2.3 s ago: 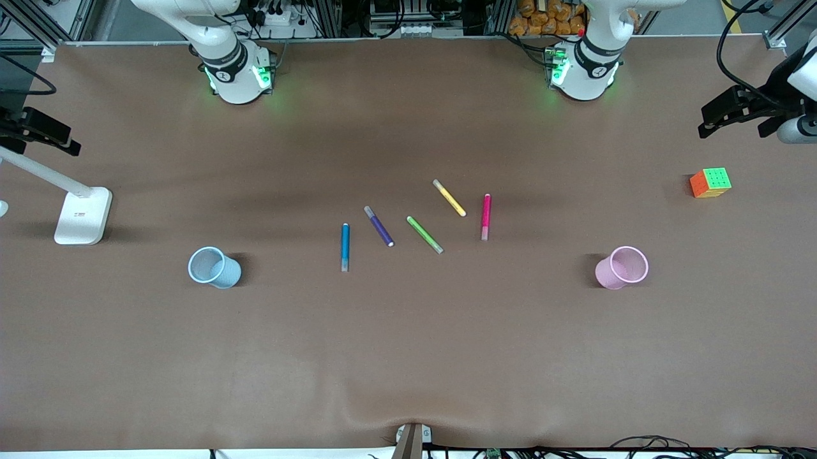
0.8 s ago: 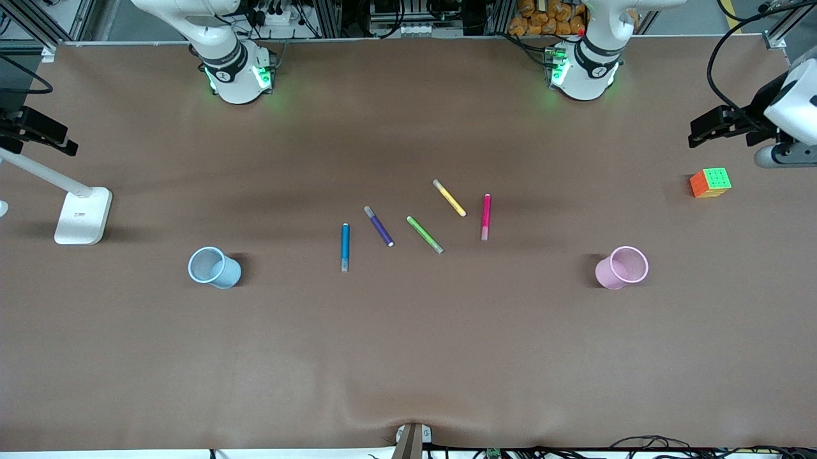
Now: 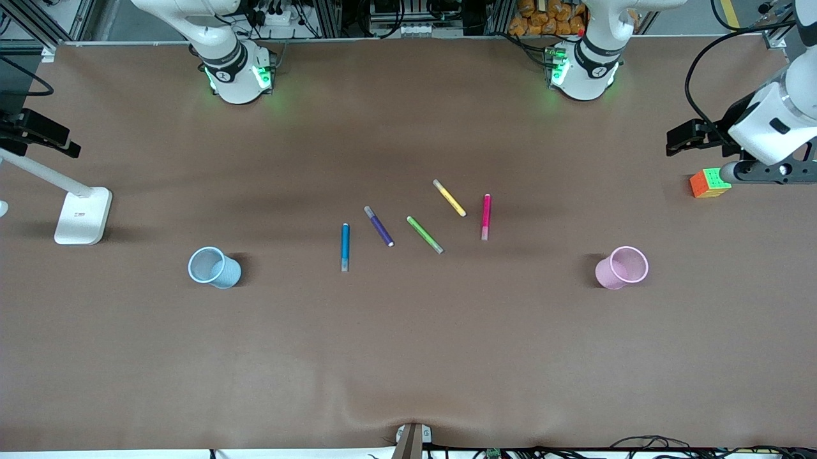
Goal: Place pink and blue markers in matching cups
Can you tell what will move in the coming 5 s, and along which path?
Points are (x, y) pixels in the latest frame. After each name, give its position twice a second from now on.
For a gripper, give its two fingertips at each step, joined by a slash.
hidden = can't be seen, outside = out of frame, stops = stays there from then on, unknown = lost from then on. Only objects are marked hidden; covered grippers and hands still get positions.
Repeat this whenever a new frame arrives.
robot's left gripper: (671, 154)/(722, 154) (658, 160)/(709, 161) (637, 169)/(686, 172) (581, 184)/(626, 187) (546, 198)/(586, 202) (526, 207)/(565, 211) (505, 215)/(543, 219) (496, 221)/(530, 224) (482, 225)/(514, 225) (477, 227)/(505, 227) (475, 223)/(499, 225)
robot's right gripper: (28, 152)/(78, 153) (30, 152)/(79, 153) (31, 168)/(80, 169) (33, 210)/(81, 211) (35, 237)/(83, 240) (71, 246)/(118, 246) (141, 253)/(184, 248) (182, 250)/(223, 242) (216, 259)/(254, 250) (242, 266)/(278, 258) (294, 261)/(329, 258)

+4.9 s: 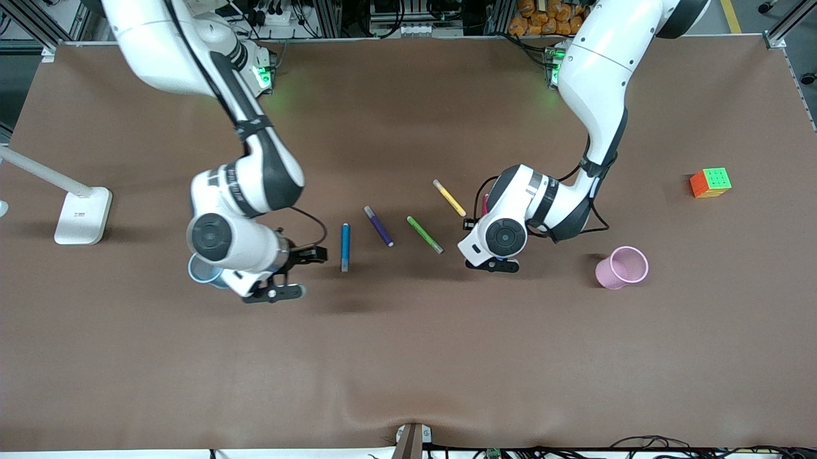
pink marker: (485, 217) (485, 217) (485, 217) (485, 218) (485, 224) (504, 235) (546, 253) (592, 263) (634, 259) (647, 246) (648, 251)
blue marker: (345, 247) (345, 247) (345, 247) (345, 247) (345, 247) (345, 247) hidden hidden hidden (281, 292) (262, 288)
robot's left gripper: (477, 224)/(501, 226) (476, 220)/(496, 223) (476, 224)/(493, 226) (478, 226)/(491, 227) (482, 228)/(488, 228) (496, 253)/(503, 252) (553, 275)/(560, 274) (598, 283)/(606, 281) (641, 273)/(649, 270) (651, 257)/(659, 254) (664, 262)/(671, 257)
robot's right gripper: (285, 263)/(321, 259) (315, 256)/(349, 254) (322, 263)/(355, 260) (326, 263)/(359, 259) (326, 260)/(358, 256) (333, 261)/(353, 258) (340, 263)/(346, 262) (326, 282)/(333, 280) (303, 297)/(309, 294) (285, 308)/(292, 304) (276, 302)/(283, 297)

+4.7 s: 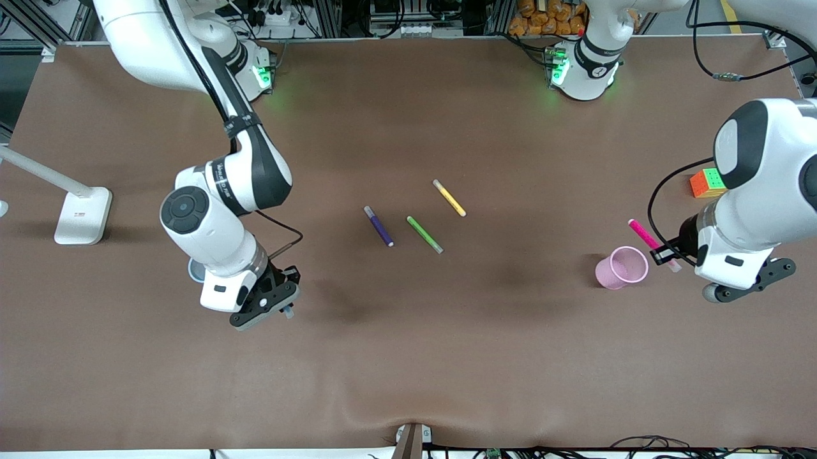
blue marker: (274, 293) (255, 286) (226, 282) (204, 278) (200, 272) (204, 265) (204, 262) (205, 262) stops
robot's left gripper: (660, 257)/(668, 253) (653, 264)/(660, 260) (663, 270)/(670, 266) (659, 280)/(665, 274) (665, 283)/(670, 277) (654, 283)/(658, 276) (644, 279)/(647, 273) (637, 283)/(645, 268) (613, 291)/(635, 259) (604, 278)/(638, 251) (611, 265)/(655, 245)
robot's right gripper: (282, 309)/(289, 305) (269, 296)/(275, 290) (237, 292)/(242, 285) (214, 287)/(217, 280) (218, 278)/(220, 271) (220, 265)/(221, 258) (219, 263)/(221, 256) (214, 258)/(215, 251) (220, 258)/(220, 251) (214, 257)/(215, 251) (215, 267)/(218, 239)

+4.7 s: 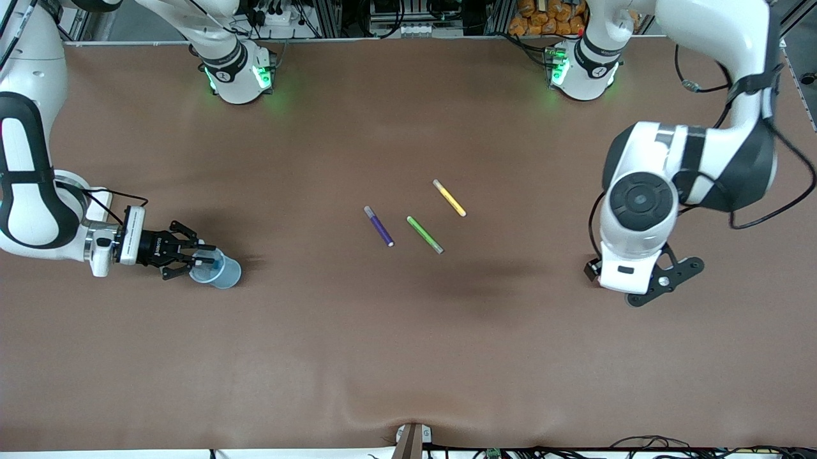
robot's left gripper: (605, 273)/(644, 248) (626, 254)/(673, 235) (709, 221)/(763, 209) (743, 199)/(800, 192) (736, 194)/(792, 188) (728, 181)/(785, 176) (715, 151)/(771, 146) (714, 151)/(771, 147) (713, 151)/(770, 147) (712, 156)/(768, 152) (706, 155)/(762, 153)
robot's right gripper: (215, 260)/(216, 249) (207, 274)/(212, 238) (183, 276)/(189, 237) (182, 259)/(191, 220) (149, 248)/(169, 215) (105, 224)/(142, 204) (92, 199)/(134, 192) (61, 187)/(107, 185) (45, 160)/(93, 161) (44, 152)/(94, 153) (49, 153)/(99, 153)

